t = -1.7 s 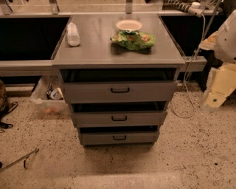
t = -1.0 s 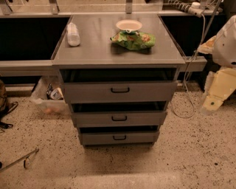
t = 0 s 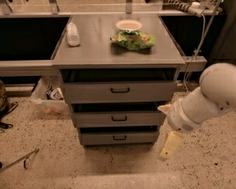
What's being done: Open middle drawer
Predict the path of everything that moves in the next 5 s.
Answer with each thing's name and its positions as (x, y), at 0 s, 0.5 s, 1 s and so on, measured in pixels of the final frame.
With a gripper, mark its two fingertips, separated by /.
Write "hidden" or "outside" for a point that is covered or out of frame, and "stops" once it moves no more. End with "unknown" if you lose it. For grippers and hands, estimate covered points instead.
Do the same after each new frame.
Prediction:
robot gripper: (158, 108)/(162, 159) (154, 116)/(157, 165) (152, 128)/(151, 176) (147, 128)/(142, 169) (145, 122)/(135, 159) (144, 116)/(130, 150) (144, 113)/(130, 146) (141, 104)/(128, 134) (137, 104)/(126, 131) (132, 106)/(124, 133) (130, 107)/(123, 134)

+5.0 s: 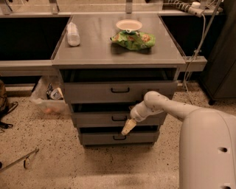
robot gripper: (130, 107)/(123, 134) (130, 107)/(123, 134) (128, 109)/(122, 136) (124, 114)/(119, 141) (122, 115)/(117, 142) (123, 112)/(118, 140) (126, 111)/(120, 138) (128, 111)/(122, 138) stops

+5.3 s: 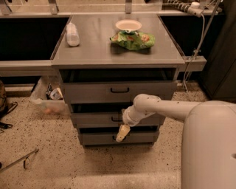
grey drawer with black handle: (119, 114) (119, 114) (119, 114) (119, 114) (119, 114) (119, 114) (119, 115) (119, 117) (120, 118) (120, 120) (120, 121)
robot gripper: (123, 110)/(118, 141) (120, 111)/(116, 143) (122, 113)/(117, 144) (128, 111)/(123, 140) (131, 110)/(125, 138) (132, 111)/(125, 140) (132, 111)/(125, 140) (131, 114)/(125, 143) (131, 116)/(125, 146) (130, 119)/(125, 149) (130, 121)/(125, 151)

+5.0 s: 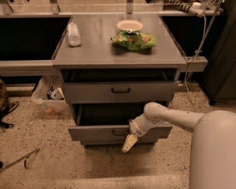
grey drawer with black handle: (120, 121) (120, 124) (120, 125) (120, 126) (121, 127) (121, 127) (121, 127) (121, 127) (121, 127) (121, 128) (121, 130)
robot gripper: (130, 121)/(125, 151) (130, 125)/(125, 156) (129, 127)/(124, 159) (131, 135)/(124, 168) (131, 149)/(125, 185) (130, 145)/(124, 181) (128, 134)/(122, 167) (134, 128)/(127, 158) (139, 128)/(132, 155) (139, 131)/(132, 157) (139, 134)/(132, 161)

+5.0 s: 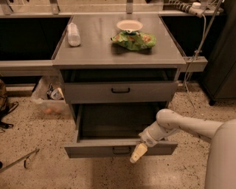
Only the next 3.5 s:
grey drawer with black handle: (121, 130) (121, 131) (121, 131) (121, 134) (121, 136) (121, 137) (121, 139) (121, 140)
robot gripper: (139, 134)/(132, 161) (137, 137)/(130, 165) (136, 138)/(129, 166) (136, 144)/(128, 171) (136, 148)/(126, 177) (136, 151)/(126, 181) (135, 154)/(125, 184) (134, 155)/(126, 184)

